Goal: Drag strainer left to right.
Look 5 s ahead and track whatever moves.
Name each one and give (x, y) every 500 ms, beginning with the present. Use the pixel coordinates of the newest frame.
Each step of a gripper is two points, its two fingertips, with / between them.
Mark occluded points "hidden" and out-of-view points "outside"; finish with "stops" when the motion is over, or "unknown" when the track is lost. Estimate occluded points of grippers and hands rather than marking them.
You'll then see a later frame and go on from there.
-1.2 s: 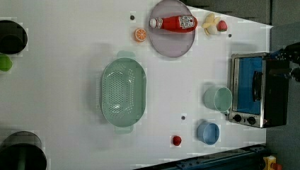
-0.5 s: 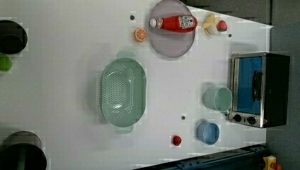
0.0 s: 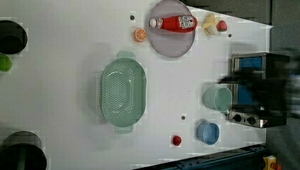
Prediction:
green strainer: (123, 93) (125, 93) (126, 93) (128, 94) (135, 93) (143, 92) (156, 90) (172, 90) (187, 91) (196, 90) (199, 91)
robot gripper: (217, 82)/(230, 105) (190, 84)/(199, 106) (162, 85)/(168, 107) (134, 86)/(138, 108) (141, 83)/(143, 105) (149, 80)/(151, 102) (162, 78)/(163, 98) (176, 79)/(177, 99) (190, 80)/(191, 99) (200, 79)/(200, 98) (204, 82)/(207, 100)

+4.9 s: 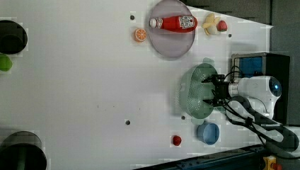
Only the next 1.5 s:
robot gripper: (201, 82)/(203, 101) (212, 81)/(221, 99) (264, 74)/(274, 95) (288, 80)/(298, 101)

